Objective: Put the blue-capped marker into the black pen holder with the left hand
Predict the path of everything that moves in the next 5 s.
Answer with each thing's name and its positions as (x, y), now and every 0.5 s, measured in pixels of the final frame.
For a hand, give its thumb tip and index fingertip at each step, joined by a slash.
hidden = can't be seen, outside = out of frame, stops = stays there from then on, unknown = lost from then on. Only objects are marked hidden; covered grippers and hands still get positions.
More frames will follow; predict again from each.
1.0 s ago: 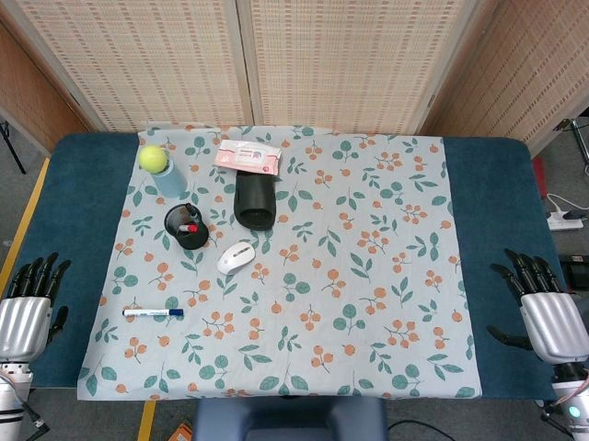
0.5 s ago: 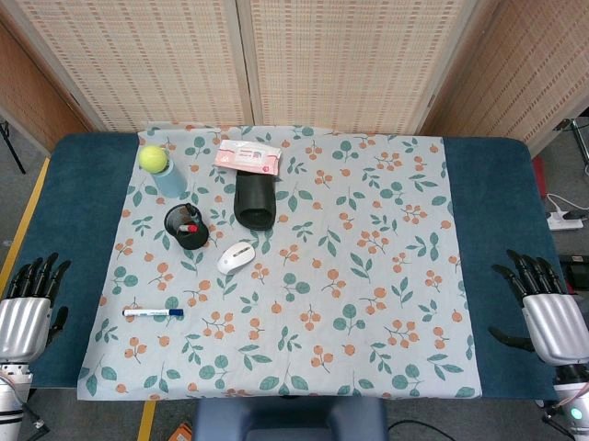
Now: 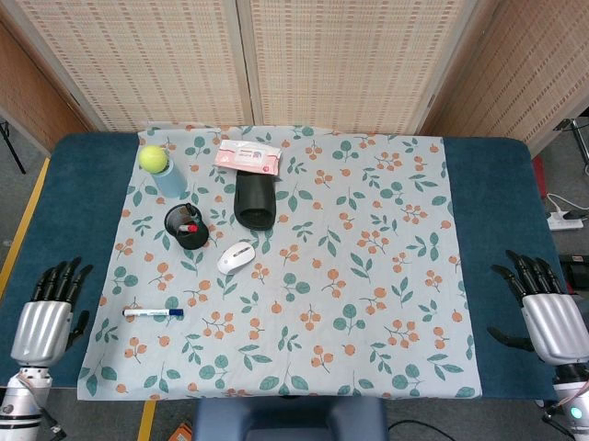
blue-capped white marker: (153, 312) (153, 312) (153, 312) (153, 312) (153, 313) (152, 317) (151, 306) (133, 243) (149, 191) (169, 192) (179, 211)
left robot hand: (87, 311)/(91, 266) (167, 330)/(179, 289) (176, 325)/(187, 296) (173, 321)/(181, 299) (170, 319)/(177, 302) (169, 319)/(175, 303) (169, 313)/(174, 300) (144, 253)/(151, 243) (151, 197)/(154, 184) (166, 192)/(167, 179) (175, 207)/(177, 193)
right robot hand: (489, 329)/(491, 266) (490, 330)/(494, 266) (492, 328)/(498, 266) (494, 328)/(500, 266) (495, 327)/(501, 265) (496, 327)/(502, 266) (497, 326)/(503, 265) (499, 325)/(506, 264) (502, 324)/(510, 262) stops

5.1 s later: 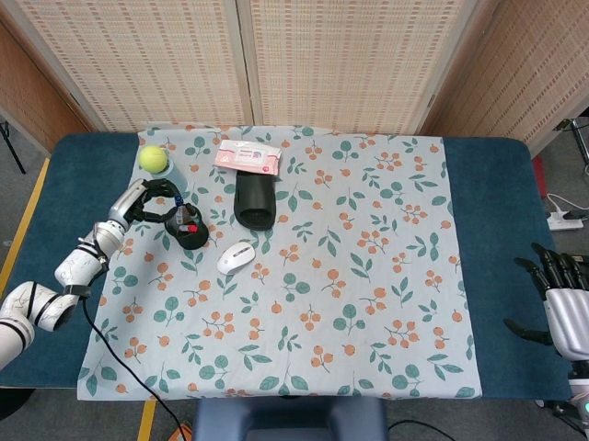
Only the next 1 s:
blue-capped white marker: (180, 213) (185, 218) (188, 229)
left robot hand: (176, 209)/(178, 195) (178, 207)/(187, 186) (166, 199)/(167, 152)

